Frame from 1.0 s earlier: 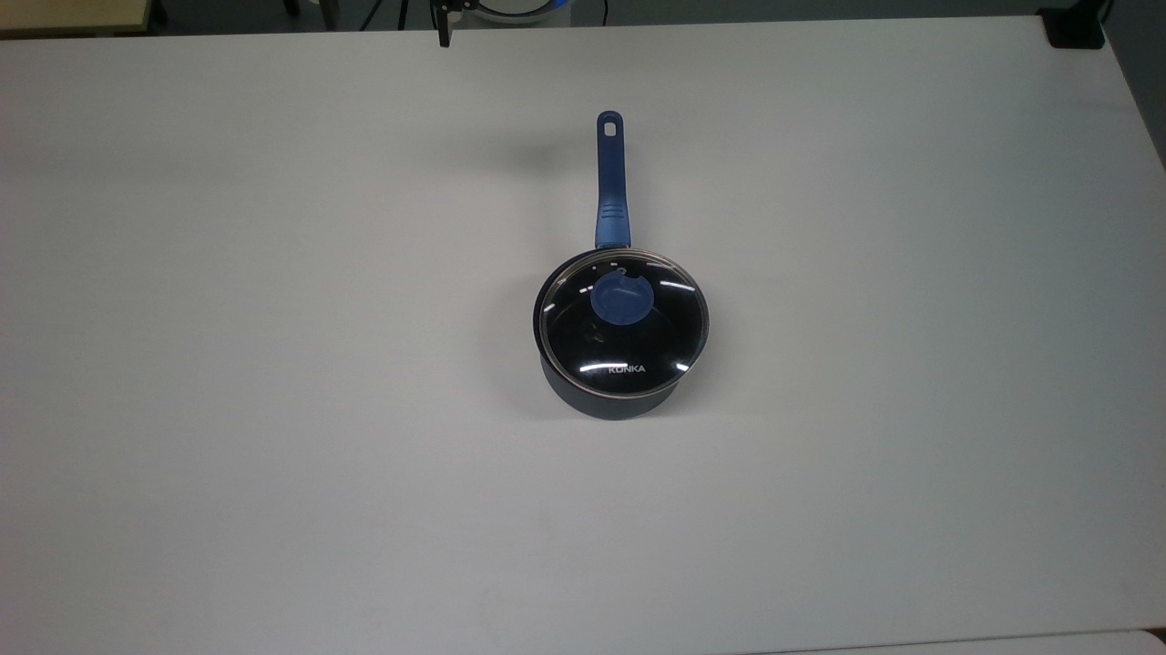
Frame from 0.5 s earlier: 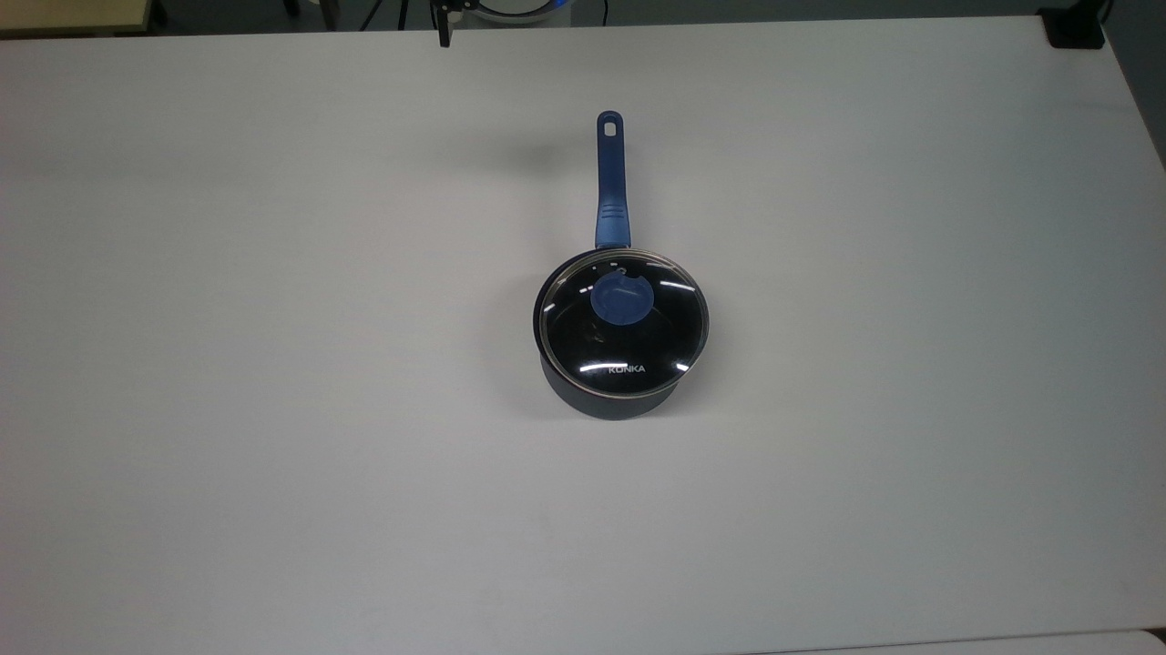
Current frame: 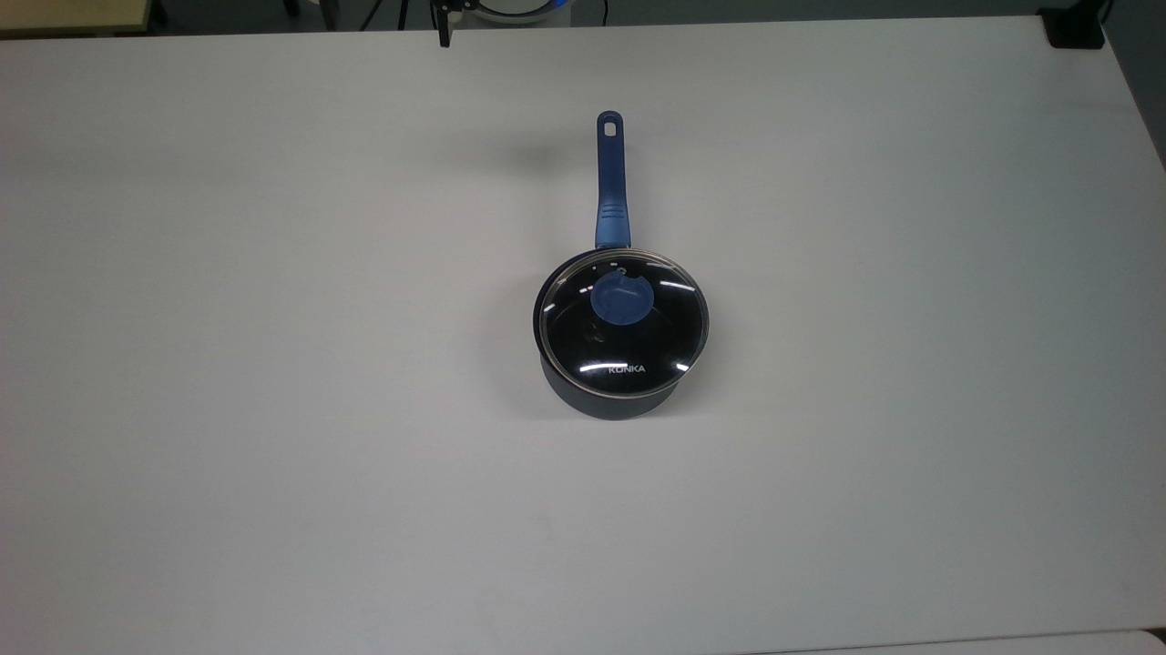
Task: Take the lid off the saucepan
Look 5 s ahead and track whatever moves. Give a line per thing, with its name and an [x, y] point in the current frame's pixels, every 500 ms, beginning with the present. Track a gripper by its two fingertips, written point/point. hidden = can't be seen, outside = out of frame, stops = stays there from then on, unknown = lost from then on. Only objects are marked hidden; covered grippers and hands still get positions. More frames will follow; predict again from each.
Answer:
glass lid with blue knob: [623, 322] [623, 322] [623, 322] [623, 322] [623, 322] [623, 322] [631, 327] [622, 315] [546, 261] [416, 203] [361, 208]
black robot gripper: [332, 27]/[444, 44] [329, 48]/[443, 55] [438, 158]/[539, 187] [517, 251]/[605, 290] [566, 276]/[650, 318] [587, 282]/[670, 324] [598, 287]/[666, 321] [588, 275]/[646, 302] [509, 223]/[571, 242] [376, 175]/[438, 188] [321, 183]/[382, 193]

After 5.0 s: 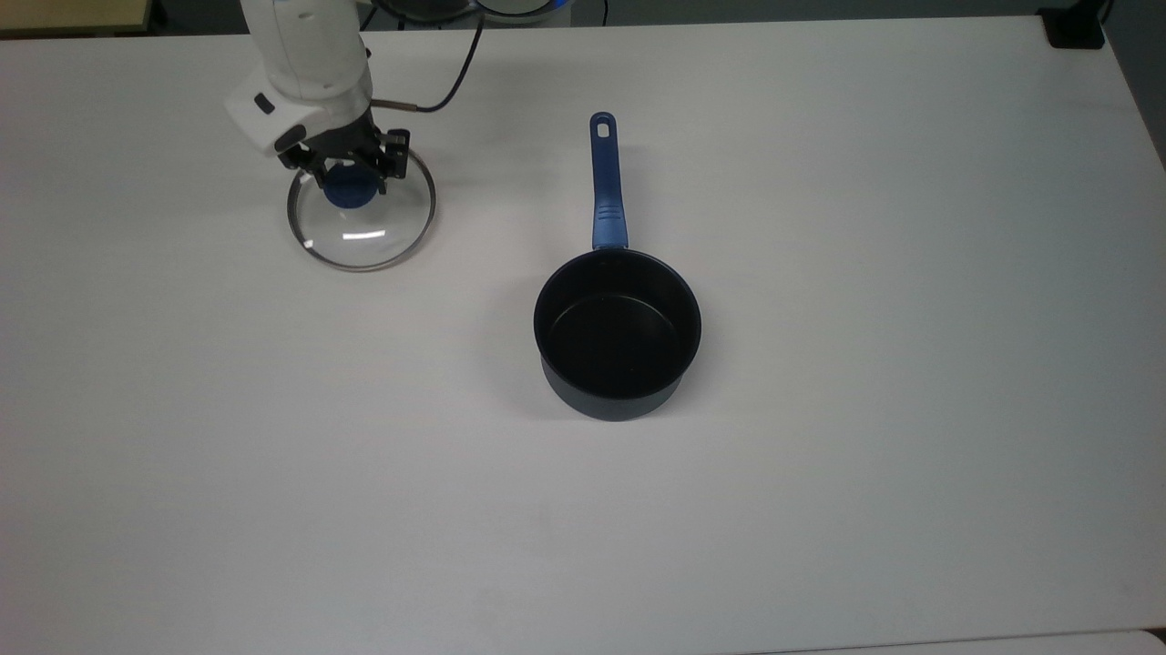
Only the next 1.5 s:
black robot gripper: [323, 184]/[383, 193] [292, 172]/[377, 191] [318, 55]/[424, 86] [361, 29]/[468, 56]

